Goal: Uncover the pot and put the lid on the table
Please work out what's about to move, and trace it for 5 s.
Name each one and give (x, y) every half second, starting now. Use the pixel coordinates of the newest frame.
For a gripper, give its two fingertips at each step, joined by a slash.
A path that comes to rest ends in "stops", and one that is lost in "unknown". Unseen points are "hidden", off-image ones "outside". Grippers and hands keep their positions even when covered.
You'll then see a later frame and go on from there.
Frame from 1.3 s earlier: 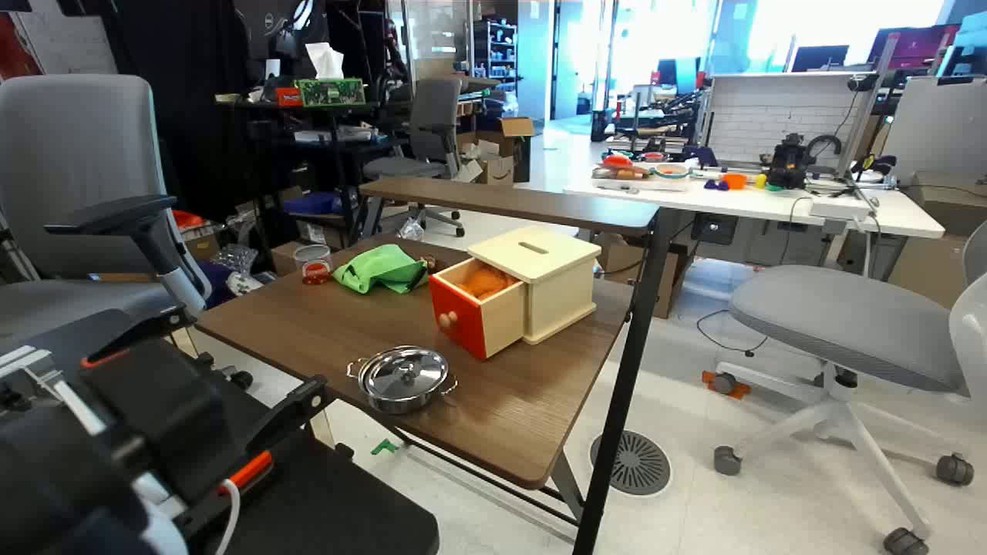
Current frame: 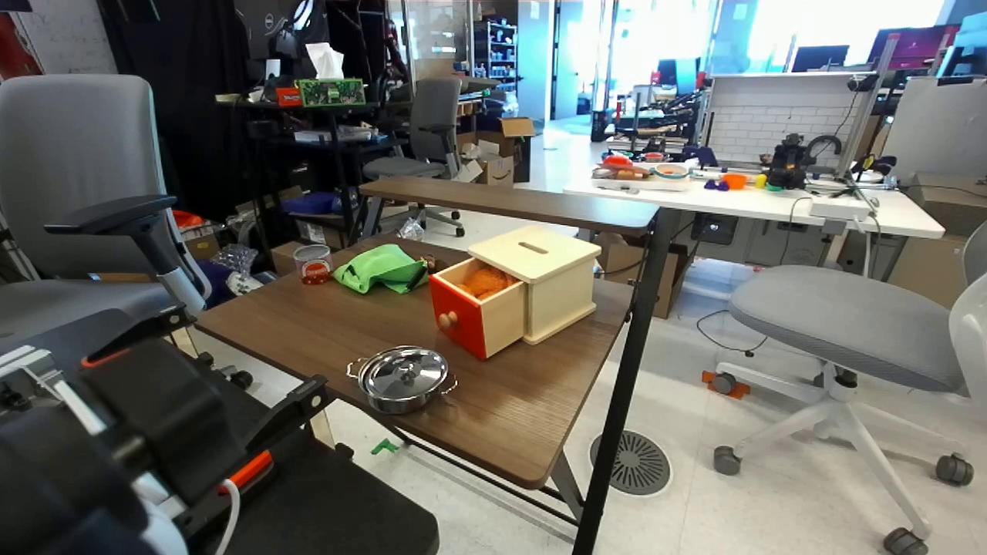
gripper: (149, 21)/(127, 18) (235, 96)/(211, 83) (307, 191)/(280, 167) (373, 285)/(340, 254) (424, 344)/(384, 312) (445, 377)/(402, 344) (432, 382)/(390, 352) (428, 389)/(386, 361) (420, 394)/(395, 376) (412, 387)/(408, 384) (426, 388)/(400, 371)

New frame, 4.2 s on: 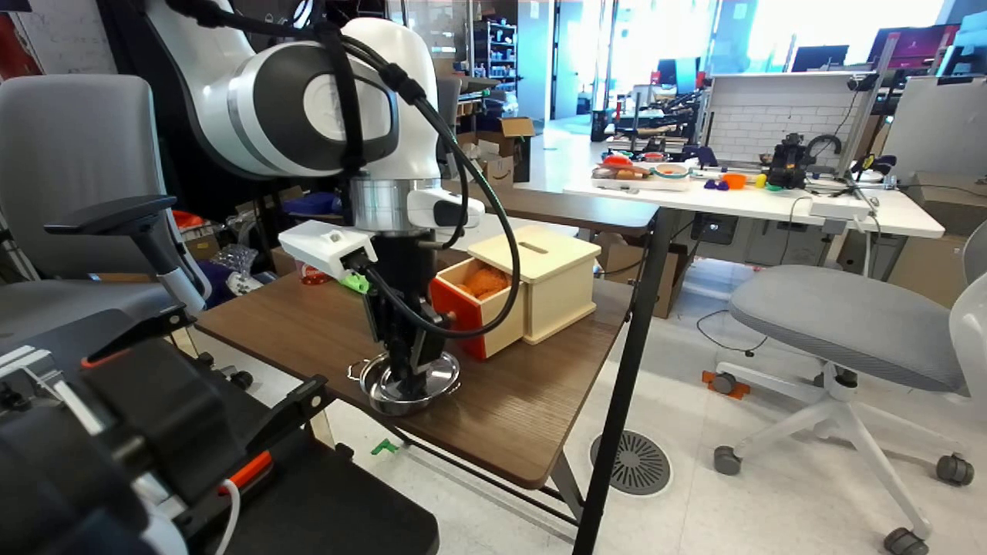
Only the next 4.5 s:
round steel pot lid: (416, 376) (418, 376) (419, 376) (419, 376) (428, 374) (415, 350) (395, 320) (371, 303) (359, 319) (356, 327)
gripper: (418, 391)/(401, 380) (416, 389)/(405, 381) (432, 385)/(398, 362) (436, 379)/(403, 359) (439, 372)/(428, 366) (431, 368)/(422, 363) (402, 313)/(394, 309) (374, 300)/(368, 296) (361, 318)/(357, 314) (365, 327)/(359, 316)

